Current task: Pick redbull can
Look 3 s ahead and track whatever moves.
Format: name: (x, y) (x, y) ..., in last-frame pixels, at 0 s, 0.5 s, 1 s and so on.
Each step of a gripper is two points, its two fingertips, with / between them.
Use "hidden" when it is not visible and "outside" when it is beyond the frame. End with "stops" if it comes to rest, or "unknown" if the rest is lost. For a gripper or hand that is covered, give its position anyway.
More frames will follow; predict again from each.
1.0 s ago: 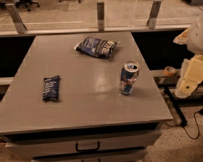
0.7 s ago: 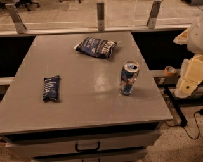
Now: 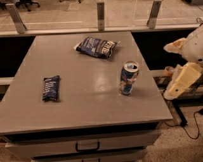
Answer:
Red Bull can: (129, 78) (129, 78) (129, 78) (128, 78) (127, 78) (133, 72) (146, 59)
robot gripper: (164, 48)/(166, 97) (154, 53)/(153, 98) (140, 54)/(139, 95) (127, 56)/(125, 89) (114, 60)/(113, 79) (120, 54)/(119, 69) (134, 40)/(133, 53)

